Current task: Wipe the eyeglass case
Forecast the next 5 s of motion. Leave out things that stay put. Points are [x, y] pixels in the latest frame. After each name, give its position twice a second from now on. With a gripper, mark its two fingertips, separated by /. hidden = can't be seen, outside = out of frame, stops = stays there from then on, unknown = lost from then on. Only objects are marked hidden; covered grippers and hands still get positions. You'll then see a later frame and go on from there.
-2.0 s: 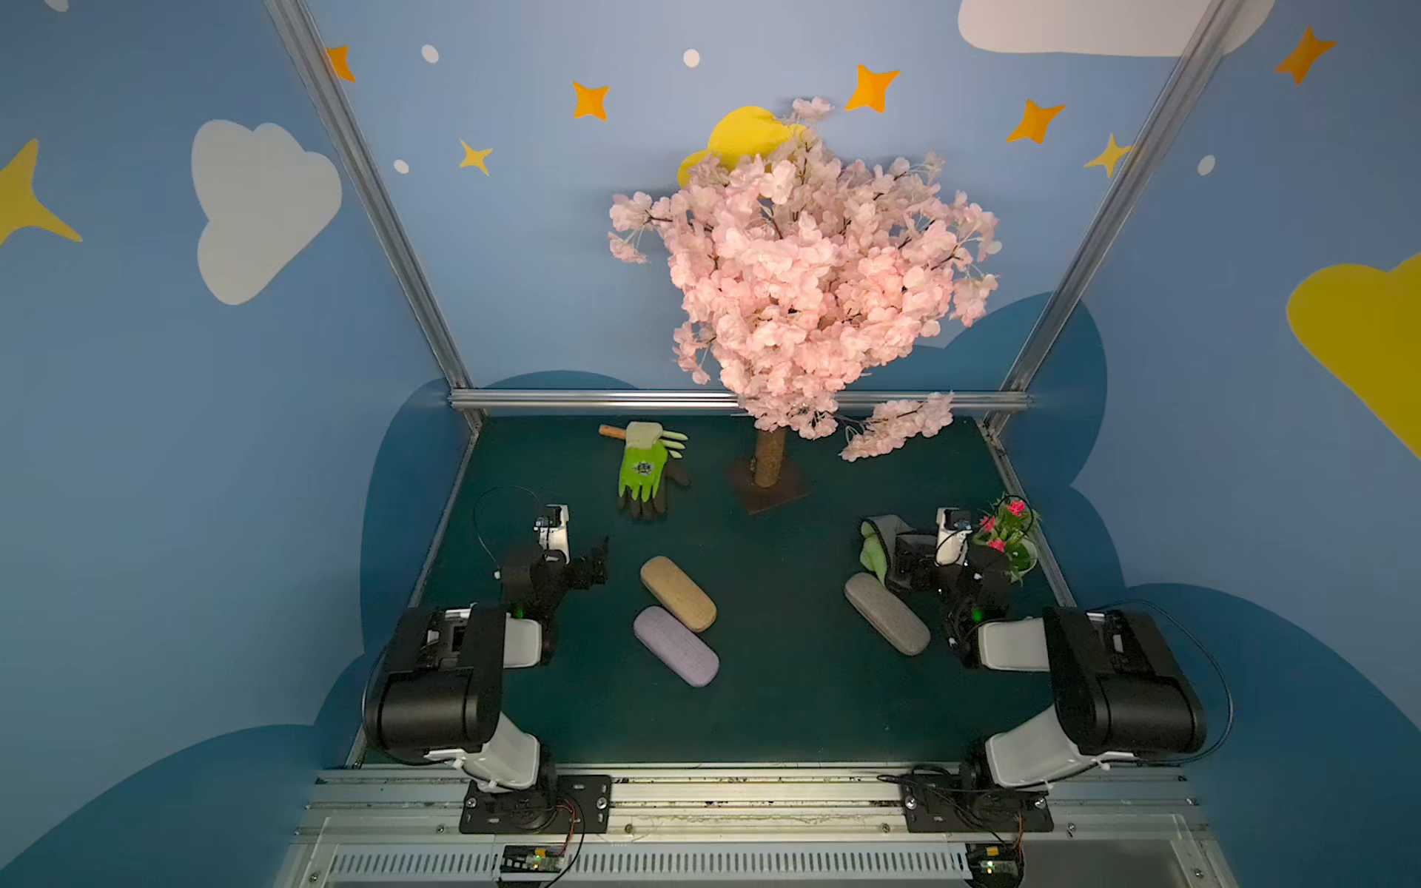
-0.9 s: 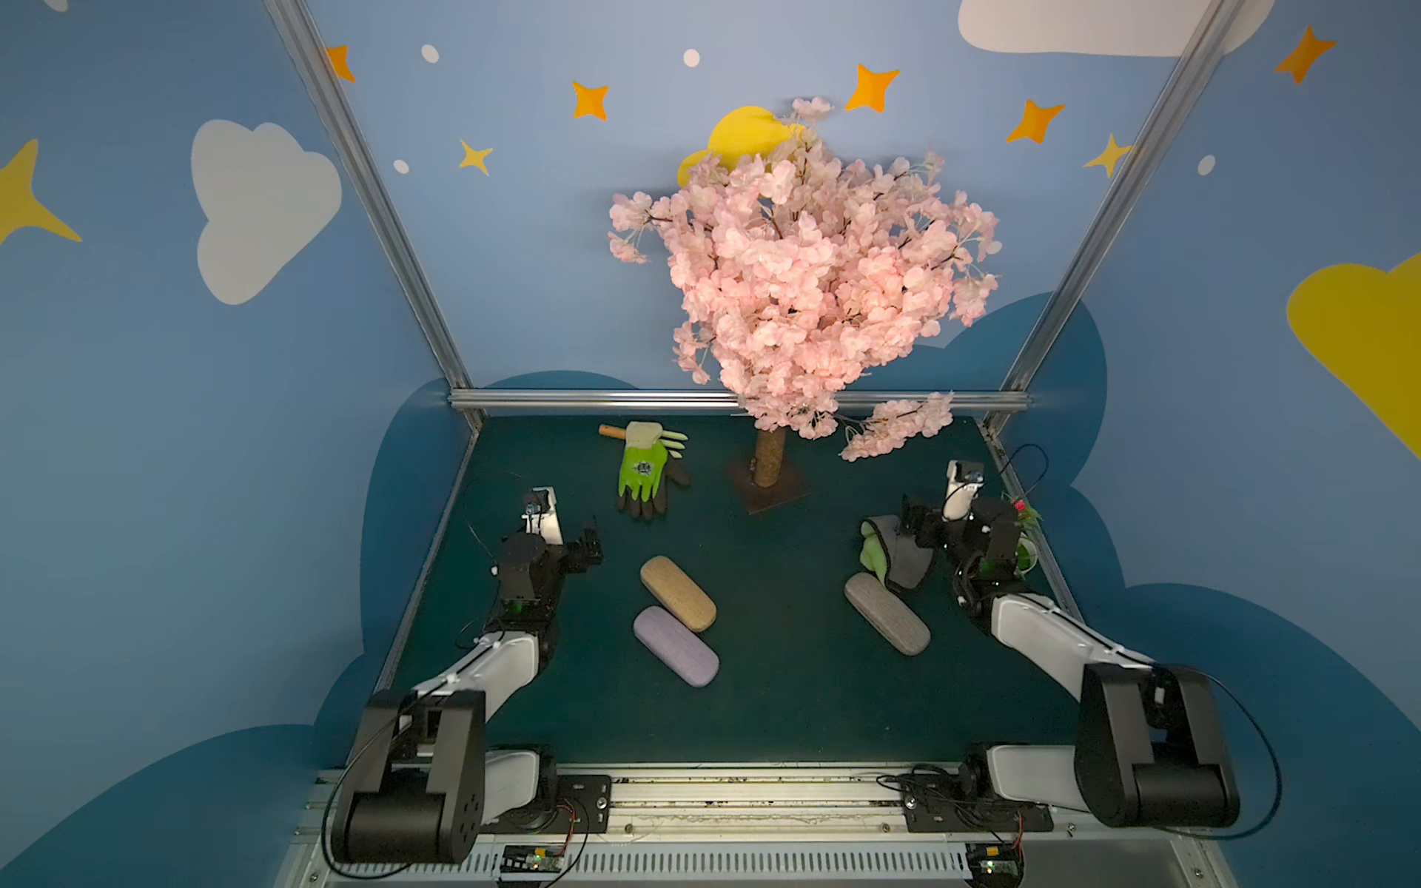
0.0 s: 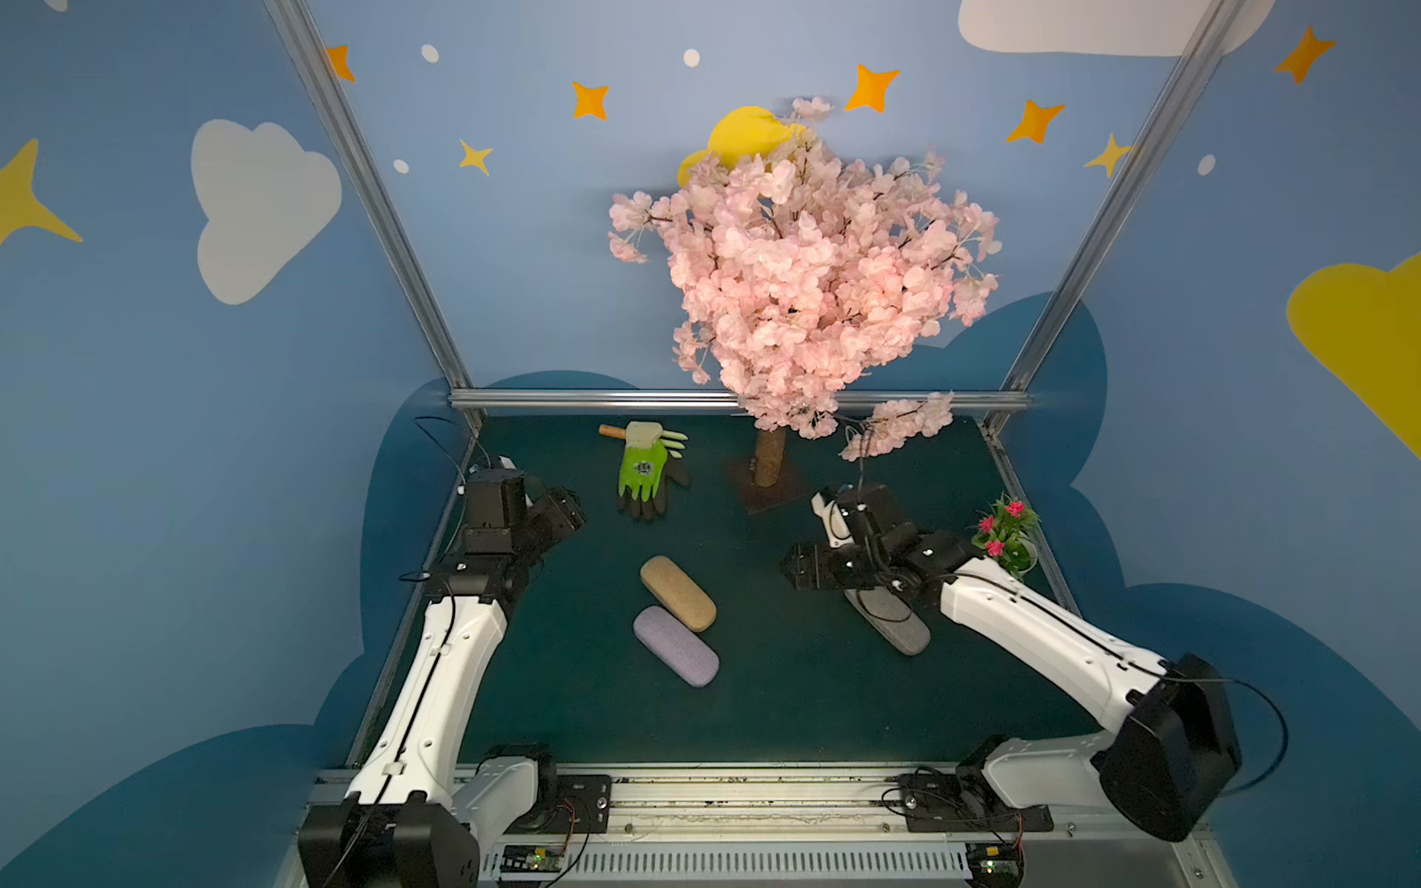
tan eyeglass case: [677, 593] [677, 593] [679, 592] [708, 576] [761, 551] [774, 542] [762, 539] [718, 524] [675, 508] [697, 507] [707, 504]
left gripper: [571, 495]/[582, 522] [583, 505]/[596, 532] [578, 498]/[592, 527] [613, 486]/[624, 513] [692, 472]/[697, 499] [761, 491]/[756, 530] [757, 507]/[744, 526] [714, 502]/[698, 524] [671, 497]/[653, 522] [695, 495]/[675, 520] [705, 493]/[685, 518]
right gripper: [788, 555]/[791, 584] [682, 570]/[689, 597] [687, 575]/[666, 603] [721, 563]/[695, 586] [772, 538]/[747, 558] [785, 533]/[758, 551] [789, 533]/[765, 552] [826, 525]/[814, 550] [864, 517]/[864, 548] [864, 525]/[873, 552] [878, 544]/[885, 558]

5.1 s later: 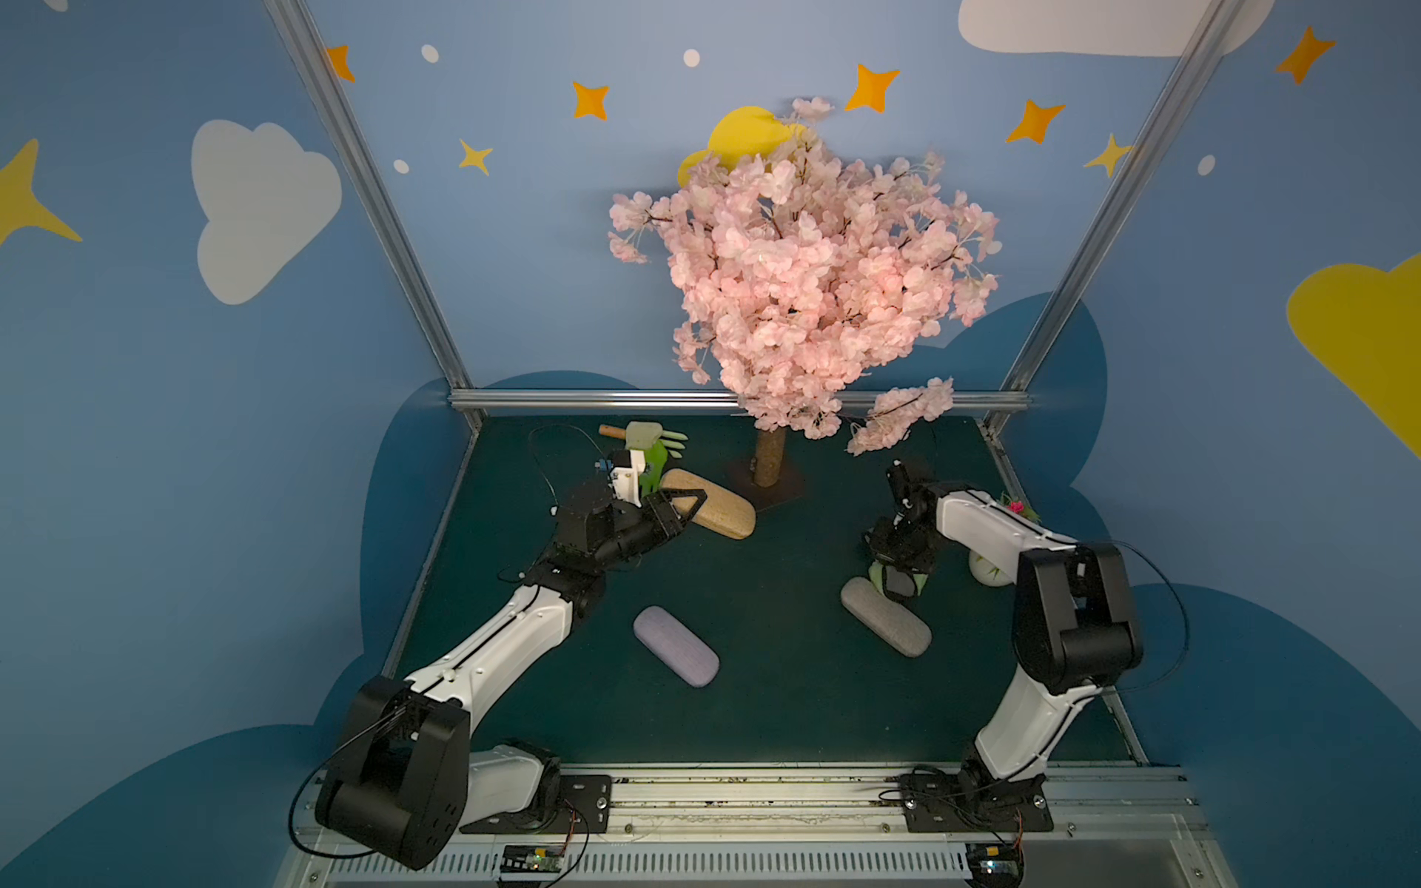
tan eyeglass case: [708, 504] [717, 517] [736, 528] [744, 530] [749, 524] [764, 517] [775, 557] [766, 533] [773, 540] [766, 520] [752, 506]
green and grey cloth: [897, 562] [839, 553] [793, 542] [775, 532] [794, 529] [850, 539] [770, 519] [839, 553] [780, 527] [822, 539] [837, 544]
left gripper: [706, 493]/[686, 517] [715, 508]/[697, 533] [732, 518]/[716, 542] [741, 519]/[725, 544] [748, 514]/[730, 538] [762, 511]/[744, 528] [768, 557]/[753, 573] [770, 535]/[750, 551] [767, 546]/[750, 564] [768, 523]/[747, 543] [755, 505]/[735, 529]
right gripper: [881, 548]/[888, 559] [837, 544]/[842, 555] [797, 539]/[802, 550] [774, 532]/[779, 543] [786, 528]/[790, 539] [844, 533]/[848, 544] [775, 517]/[779, 528] [830, 542]/[835, 553] [779, 521]/[783, 532] [816, 533]/[821, 544] [829, 536]/[834, 547]

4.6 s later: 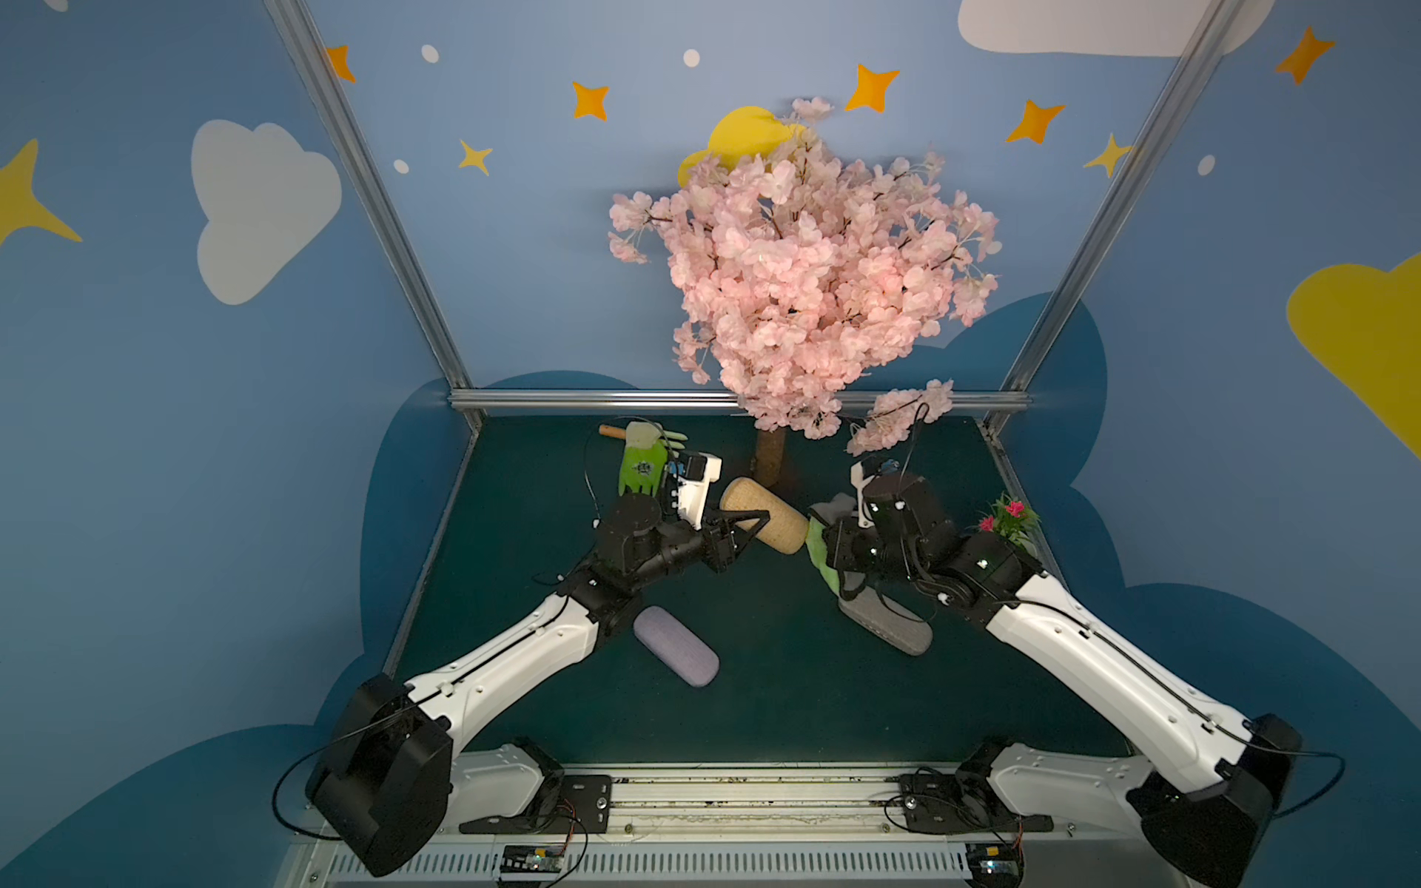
tan eyeglass case: [764, 515] [750, 503] [738, 495] [741, 507] [737, 507] [754, 506] [774, 507] [784, 504] [788, 513] [785, 527] [789, 547]
green and grey cloth: [835, 544] [837, 544] [826, 537] [777, 514] [792, 520] [777, 503] [795, 507] [797, 505] [839, 512] [814, 522] [810, 511]
left gripper: [768, 517]/[746, 537] [752, 502]/[732, 527] [738, 490]/[721, 518] [735, 496]/[721, 523] [728, 496]/[713, 525] [748, 495]/[730, 521] [764, 501]/[751, 524] [773, 505]/[765, 527] [778, 503]/[762, 523] [779, 516]/[762, 532] [788, 539]/[769, 553]
right gripper: [828, 537]/[833, 548] [829, 536]/[834, 547] [818, 531]/[823, 542] [775, 518]/[779, 529] [794, 525]/[798, 536] [786, 514]/[791, 525] [802, 513]/[807, 524] [799, 507]/[804, 518] [837, 509]/[842, 520] [814, 510]/[818, 521] [808, 502]/[812, 513]

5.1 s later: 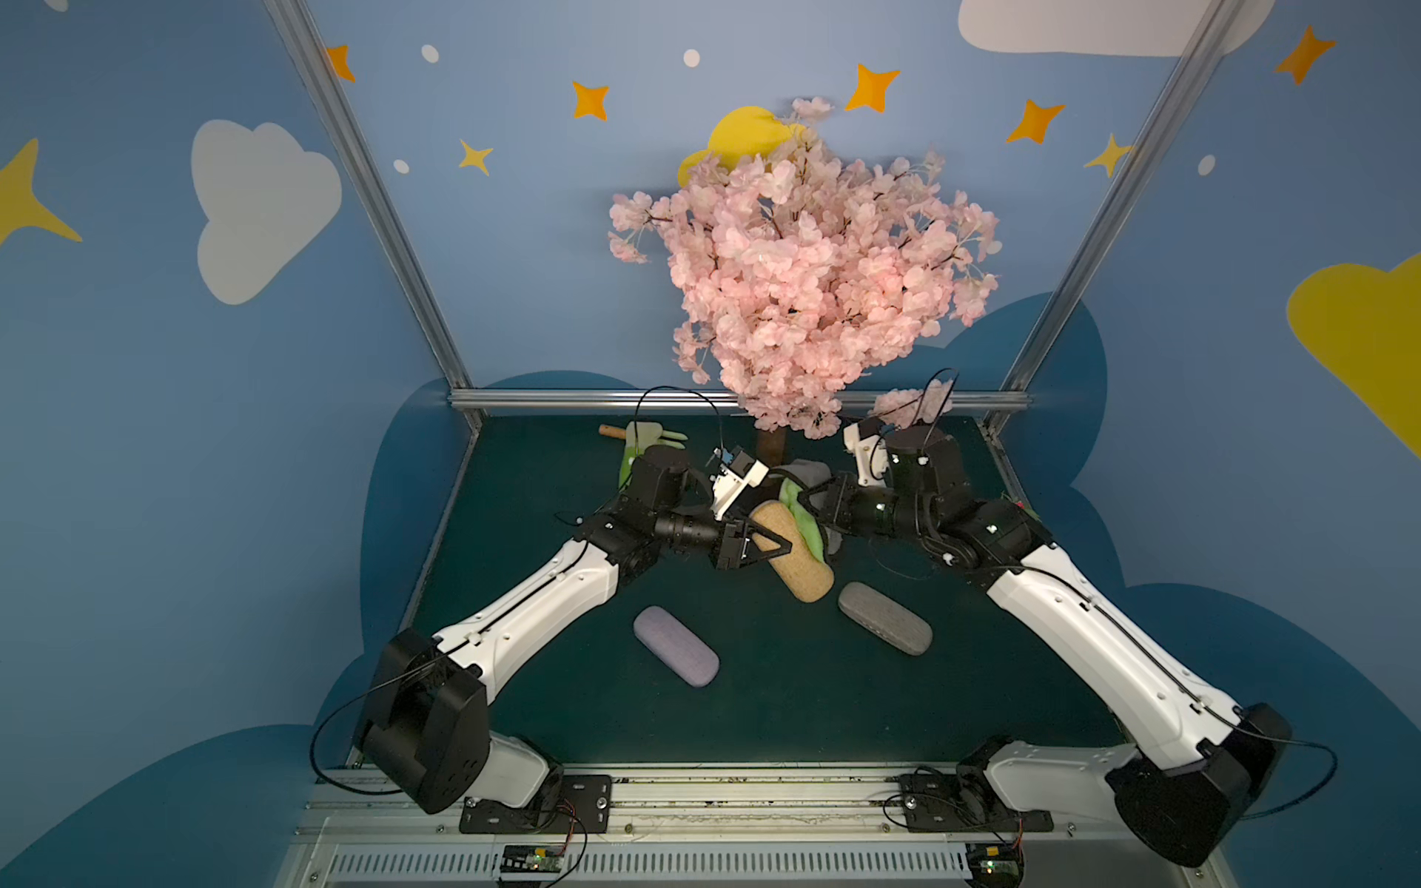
tan eyeglass case: [791, 551] [770, 541] [759, 529] [748, 508] [742, 493] [747, 491] [749, 491] [750, 491] [729, 491] [707, 493] [709, 504]
green and grey cloth: [810, 508] [796, 512] [772, 504] [760, 505] [757, 508] [759, 503] [776, 503] [784, 503] [799, 519] [832, 542] [805, 566]
left gripper: [791, 544]/[770, 557] [773, 539]/[753, 553] [757, 529]/[740, 548] [742, 507]/[729, 532] [736, 490]/[724, 519] [740, 486]/[725, 515] [745, 483]/[728, 511] [748, 483]/[730, 510] [721, 483]/[704, 511] [698, 484]/[678, 511] [702, 496]/[682, 522]
right gripper: [808, 499]/[813, 511] [794, 502]/[798, 513] [771, 494]/[776, 505] [756, 495]/[761, 506] [748, 497]/[753, 508] [750, 496]/[754, 507] [769, 497]/[773, 508] [776, 499]/[781, 510] [792, 511]/[797, 522] [827, 530]/[831, 541] [797, 549]/[803, 560]

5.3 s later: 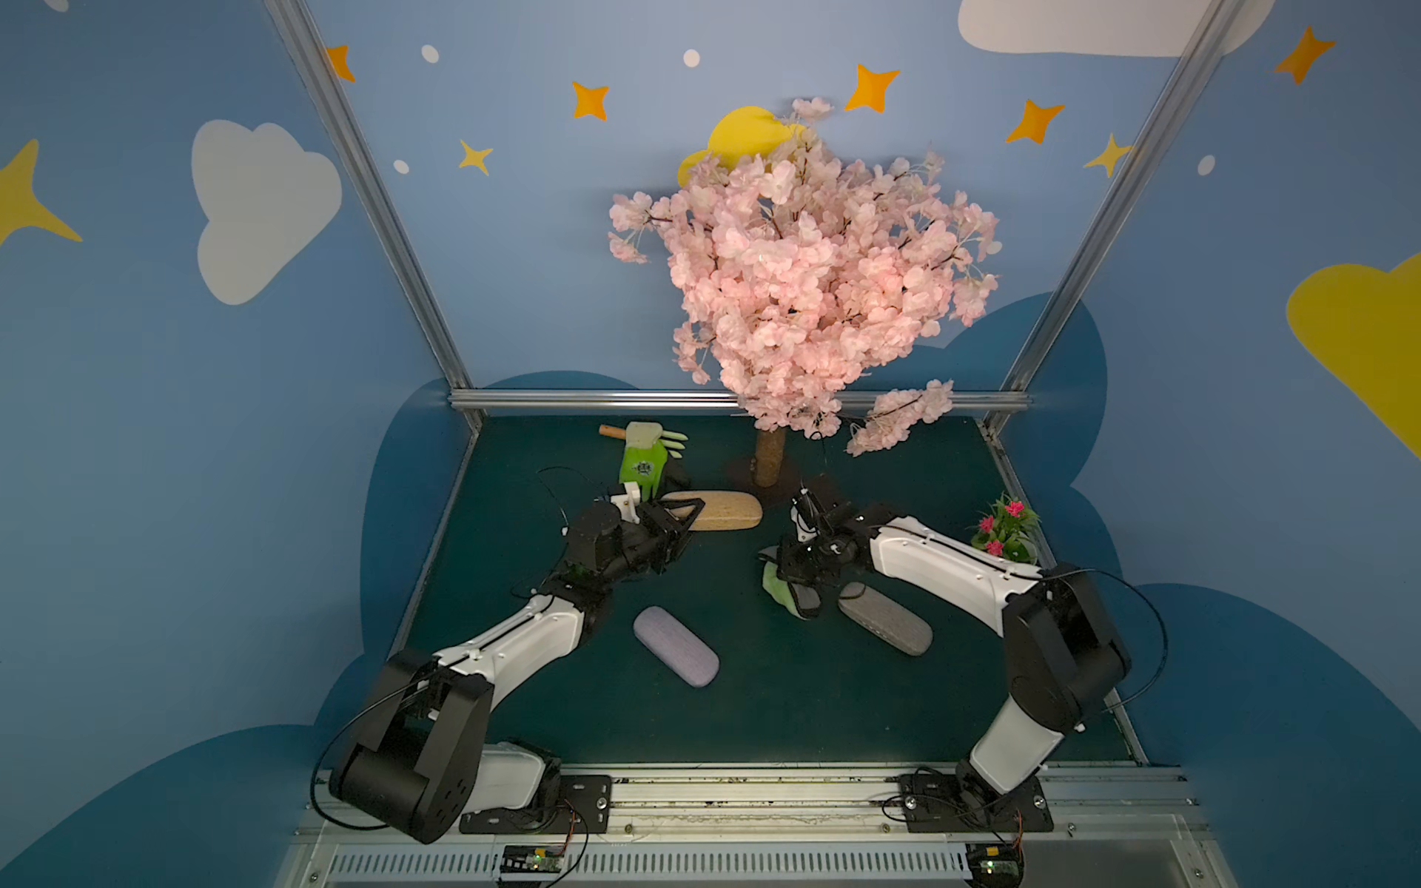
tan eyeglass case: [710, 511] [714, 507] [716, 507] [718, 504] [726, 501] [739, 497] [743, 497] [753, 516] [763, 535] [771, 560] [781, 570]
green and grey cloth: [791, 579] [793, 571] [788, 584] [799, 585] [810, 582] [803, 574] [810, 550] [808, 535] [807, 520] [772, 531] [768, 518]
left gripper: [704, 502]/[684, 528] [706, 499]/[687, 525] [709, 498]/[689, 525] [710, 496]/[691, 522] [717, 494]/[699, 519] [732, 488]/[712, 514] [739, 491]/[720, 513] [752, 512]/[734, 533] [764, 533]/[748, 553] [776, 567]/[754, 574] [792, 585]/[763, 577]
right gripper: [782, 559]/[788, 571] [787, 552]/[795, 563] [783, 554]/[794, 567] [791, 546]/[802, 559] [804, 540]/[810, 551] [810, 535]/[816, 546] [819, 517]/[823, 528] [810, 504]/[815, 515] [802, 491]/[807, 502] [764, 508]/[769, 519] [766, 500]/[772, 511]

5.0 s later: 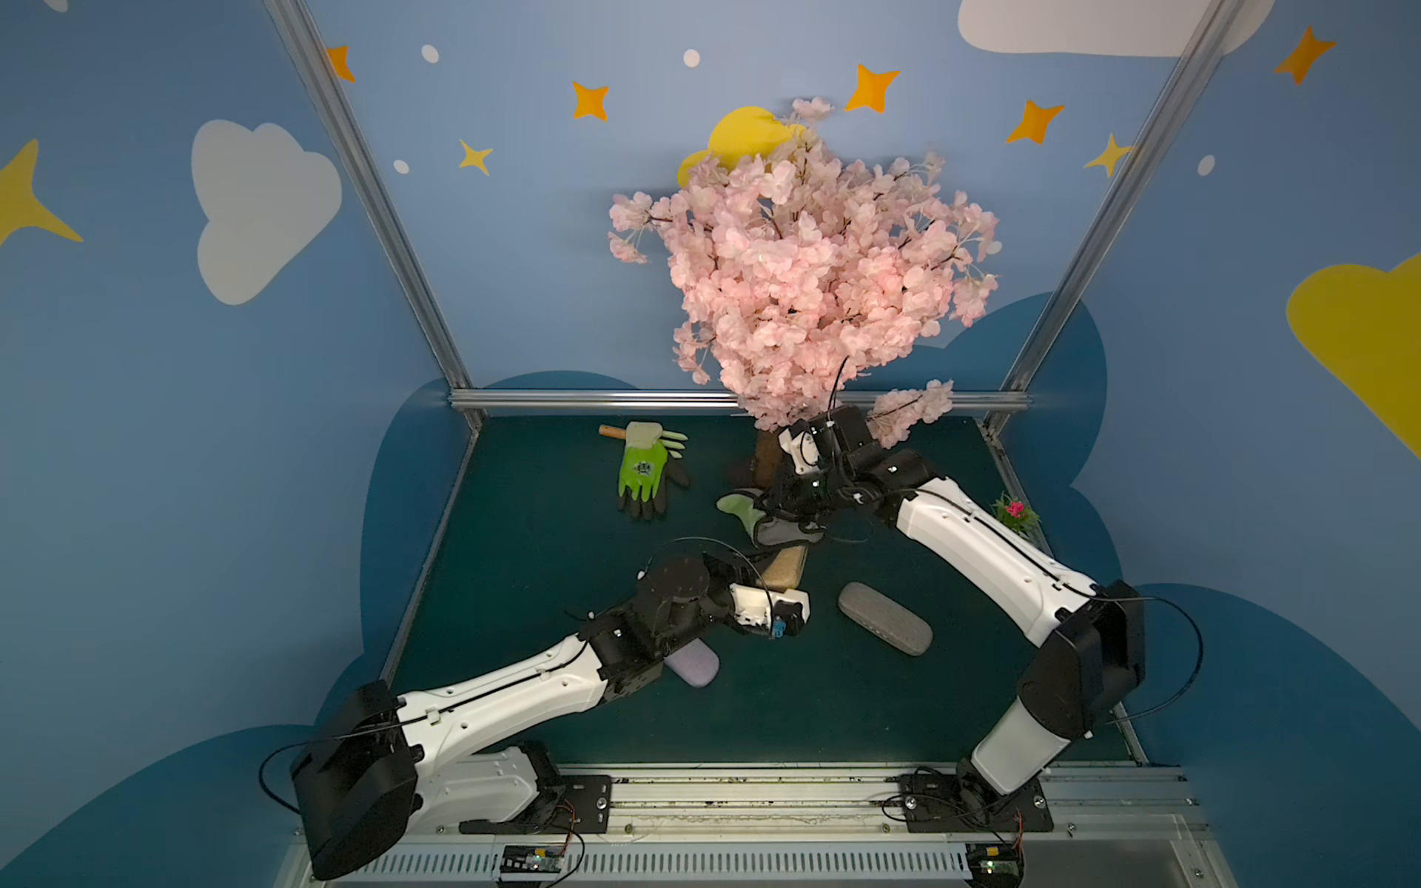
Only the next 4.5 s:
tan eyeglass case: [782, 571] [762, 535] [755, 519] [749, 504] [739, 489] [715, 493] [691, 504] [705, 507] [741, 538] [761, 556]
green and grey cloth: [768, 517] [773, 524] [770, 529] [767, 535] [775, 559] [770, 572] [755, 573] [761, 582] [788, 579] [775, 549]
left gripper: [793, 586]/[764, 577] [773, 544]/[744, 533] [761, 523]/[737, 528] [749, 501]/[731, 524] [737, 484]/[720, 514] [713, 485]/[695, 514] [688, 495]/[671, 522] [701, 499]/[682, 524] [736, 537]/[714, 554] [758, 550]/[738, 567]
right gripper: [766, 499]/[773, 511] [799, 502]/[804, 513] [788, 509]/[793, 520] [777, 517]/[782, 528] [797, 534]/[801, 545] [805, 535]/[809, 546] [790, 525]/[795, 535] [779, 527]/[788, 537] [810, 521]/[816, 532] [783, 520]/[790, 530]

